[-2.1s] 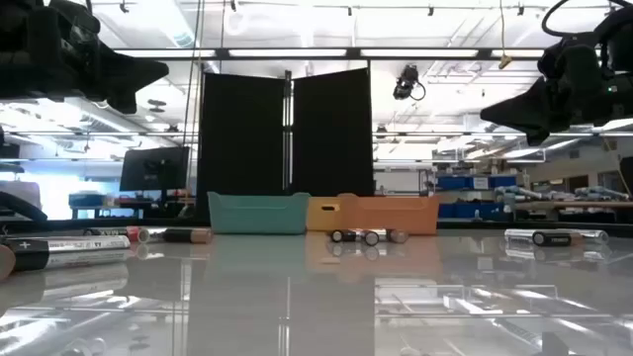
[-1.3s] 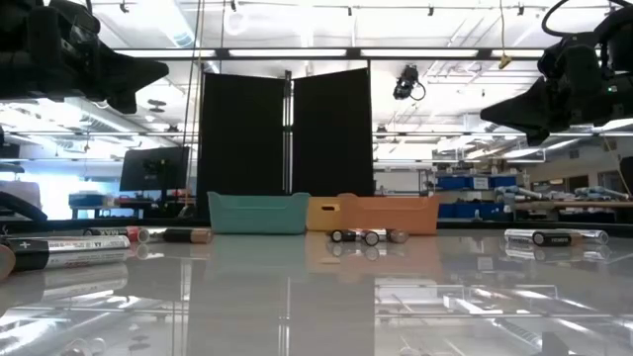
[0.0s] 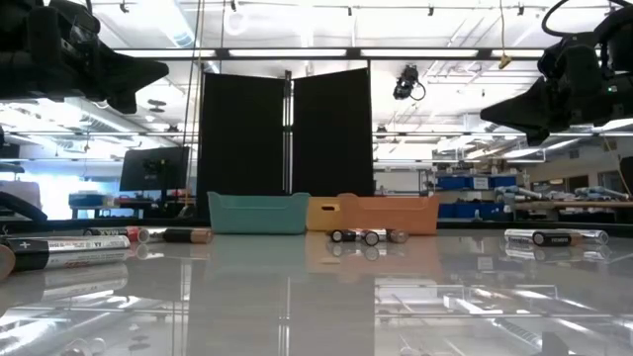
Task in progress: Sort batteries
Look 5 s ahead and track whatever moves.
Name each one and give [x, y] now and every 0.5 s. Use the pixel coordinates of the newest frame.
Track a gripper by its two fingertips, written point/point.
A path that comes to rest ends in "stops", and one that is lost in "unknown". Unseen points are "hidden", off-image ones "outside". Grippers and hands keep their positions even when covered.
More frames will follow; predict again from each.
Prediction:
red and black battery: [542, 235] [542, 235] [542, 235] [542, 235] [542, 235] [542, 235] [542, 235] [542, 235] [535, 228] [493, 212] [416, 200]
robot's left gripper: [166, 69]/[166, 69] [166, 69]/[166, 69] [166, 69]/[166, 69] [166, 69]/[166, 69] [166, 82]/[166, 82] [166, 86]/[166, 85] [167, 95]/[166, 95] stops
robot's right gripper: [481, 115]/[480, 116] [481, 115]/[480, 116] [479, 102]/[479, 103] [477, 107]/[477, 107] [485, 130]/[485, 131] [535, 183]/[530, 185] [563, 225]/[547, 221] [562, 240]/[548, 236] [554, 242]/[549, 240] [496, 178]/[493, 177] [377, 157]/[377, 156]

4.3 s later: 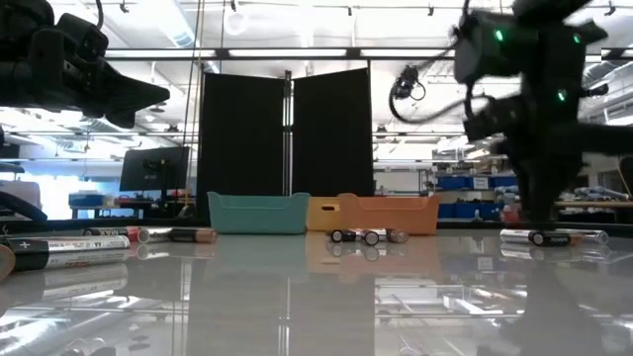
red and black battery: [524, 217] [447, 204] [369, 192] [322, 193] hidden hidden hidden hidden hidden hidden hidden
robot's left gripper: [167, 96]/[167, 95] [167, 95]/[167, 95] [169, 96]/[169, 96] [169, 95]/[169, 95] [170, 97]/[170, 96] [171, 99]/[170, 99] [171, 99]/[170, 99] [171, 99]/[170, 99] [170, 102]/[170, 101] [177, 124]/[177, 123] [179, 127]/[179, 127]
robot's right gripper: [535, 217]/[531, 215] [412, 143]/[412, 142] [336, 164]/[337, 164] [333, 198]/[333, 198] [332, 214]/[333, 214] [331, 218]/[333, 217] [343, 173]/[343, 173] [388, 135]/[388, 135] [463, 148]/[463, 148] [409, 185]/[410, 186] [397, 219]/[408, 224]

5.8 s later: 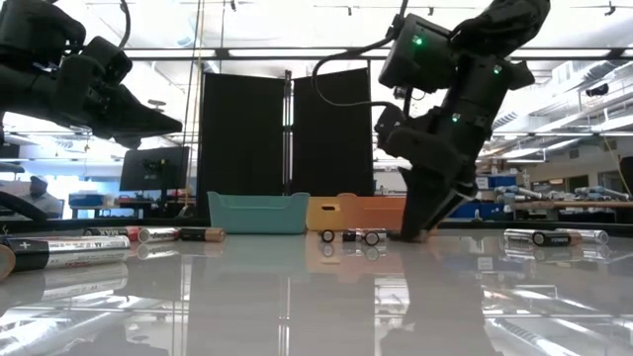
black and copper battery: [408, 236] [424, 210] [395, 186] hidden hidden hidden hidden hidden hidden hidden hidden
robot's left gripper: [180, 127]/[180, 127] [180, 127]/[180, 127] [180, 127]/[180, 127] [180, 127]/[180, 127] [180, 130]/[180, 129] [179, 132]/[179, 131] [176, 134]/[175, 133] [69, 174]/[68, 174] outside outside outside
robot's right gripper: [414, 244]/[420, 245] [441, 226]/[442, 225] [392, 177]/[392, 175] [386, 219]/[386, 218] [386, 223]/[385, 220] [395, 163]/[395, 163] [429, 184]/[429, 184] [436, 177]/[436, 177] [440, 167]/[440, 167] stops

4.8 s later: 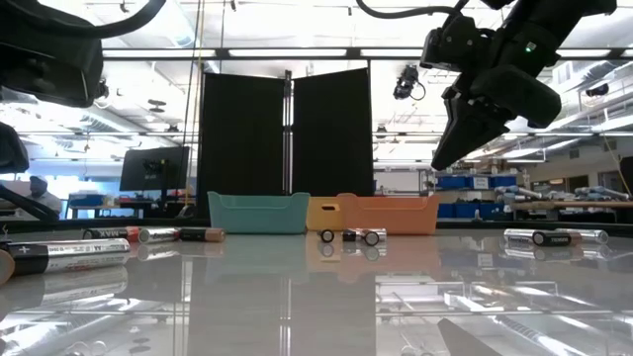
silver and black battery: hidden hidden hidden [90, 161] [218, 142] [265, 172] [255, 209] hidden hidden hidden hidden
robot's left gripper: outside outside outside [101, 151]/[97, 152] [220, 144]/[219, 145] [258, 176]/[258, 177] [252, 214]/[252, 215] [253, 223]/[252, 225] [268, 202]/[267, 205] [264, 140]/[264, 141] [238, 109]/[237, 108]
robot's right gripper: [438, 167]/[437, 167] [438, 168]/[437, 167] [438, 168]/[437, 167] [437, 167]/[437, 167] [442, 170]/[442, 170] [424, 186]/[424, 185] [405, 174]/[405, 174] [403, 173]/[403, 173] [403, 173]/[403, 173] [399, 169]/[398, 169] [376, 180]/[377, 181]

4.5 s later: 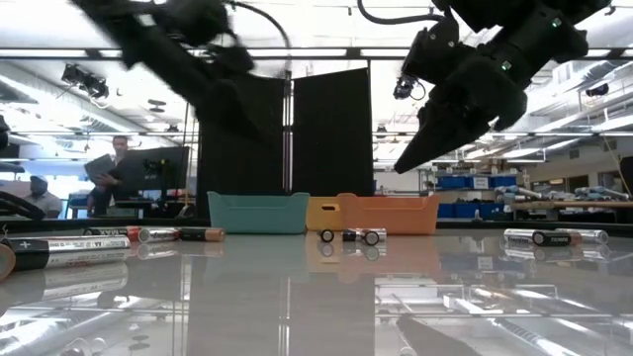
black and copper battery: [202, 234] [202, 234] [202, 234] [202, 234] [202, 234] [203, 234] [200, 234] [245, 224] [302, 211] [359, 197] hidden
silver battery: [160, 235] [160, 235] [160, 235] [160, 235] [160, 235] [160, 235] [160, 235] [169, 235] [181, 235] [193, 235] [210, 235]
black and copper battery: hidden hidden hidden hidden hidden hidden hidden hidden hidden [177, 230] [194, 230]
robot's left gripper: [264, 140]/[264, 141] [238, 109]/[237, 108] [234, 110]/[234, 109] [234, 109]/[234, 108] [230, 111]/[230, 109] [230, 110]/[230, 108] [230, 110]/[230, 108] [231, 109]/[231, 107] [231, 109]/[231, 107] [228, 119]/[227, 118] [223, 133]/[222, 131]
robot's right gripper: [399, 169]/[398, 169] [376, 180]/[377, 181] [359, 168]/[366, 176] [302, 116]/[307, 126] [217, 167]/[226, 170] [211, 222]/[223, 222] [210, 244]/[216, 244] [234, 228]/[238, 227] [332, 132]/[334, 131] [372, 192]/[374, 191] [379, 202]/[381, 201]

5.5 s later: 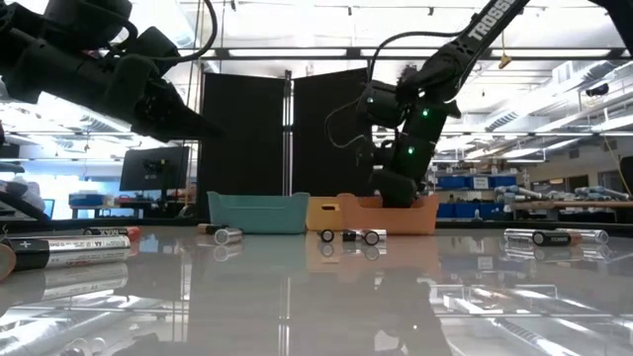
silver battery: [228, 236] [250, 236] [275, 237] [297, 237] [316, 238] [327, 238] [334, 238] stops
silver battery: [583, 236] [583, 236] [583, 236] [583, 236] [583, 236] [583, 236] [521, 189] [378, 81] [322, 68] [309, 20] [309, 13]
robot's left gripper: [222, 134]/[222, 133] [222, 135]/[221, 134] [222, 136]/[221, 135] [221, 137]/[220, 136] [219, 141]/[219, 140] [219, 142]/[219, 140] [244, 112]/[244, 110] [278, 74]/[277, 71] [299, 65]/[291, 43] [303, 62]/[291, 36] [325, 41]/[315, 11]
robot's right gripper: [384, 230]/[386, 229] [378, 183]/[383, 181] [476, 162]/[475, 163] [564, 209]/[553, 206] [570, 220]/[570, 215] [575, 246]/[577, 243] [514, 194]/[514, 193] [362, 65]/[363, 69] [312, 73]/[313, 76] [305, 5]/[307, 10] [305, 3]/[306, 8]

